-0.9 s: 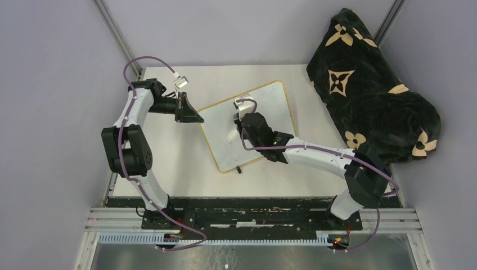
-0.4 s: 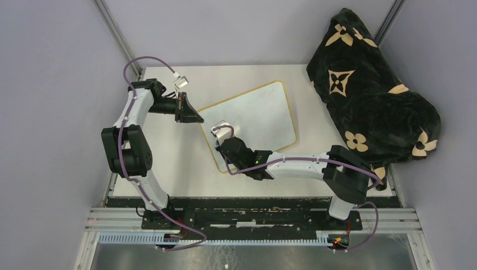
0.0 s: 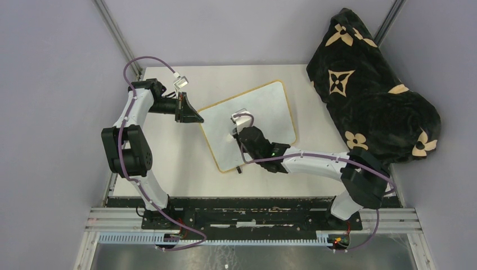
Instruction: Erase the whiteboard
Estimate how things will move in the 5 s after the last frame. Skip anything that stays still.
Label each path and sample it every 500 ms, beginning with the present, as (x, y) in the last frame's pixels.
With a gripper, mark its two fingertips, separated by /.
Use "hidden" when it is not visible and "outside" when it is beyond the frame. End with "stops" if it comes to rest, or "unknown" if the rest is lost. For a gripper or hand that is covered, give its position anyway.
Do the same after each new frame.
robot's left gripper: (204, 120)/(204, 120) (204, 120)/(204, 120) (204, 120)/(204, 120) (204, 120)/(204, 120) (204, 120)/(204, 120) (204, 121)/(205, 123) (201, 115)/(203, 119) (184, 105)/(192, 112) (169, 130)/(181, 132) (172, 136)/(184, 138) (177, 138)/(188, 141)
robot's right gripper: (241, 135)/(241, 135) (240, 137)/(240, 137) (227, 146)/(227, 146) (245, 137)/(245, 137) (268, 132)/(268, 132) (280, 137)/(280, 137) (281, 137)/(281, 137) (290, 137)/(290, 137) (311, 142)/(311, 142) (305, 153)/(308, 153) (299, 163)/(308, 164)

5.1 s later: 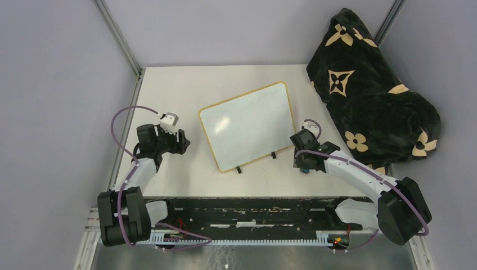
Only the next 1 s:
robot's right gripper: (299, 163)/(308, 164) (303, 158)/(313, 159) (311, 140)/(323, 142)

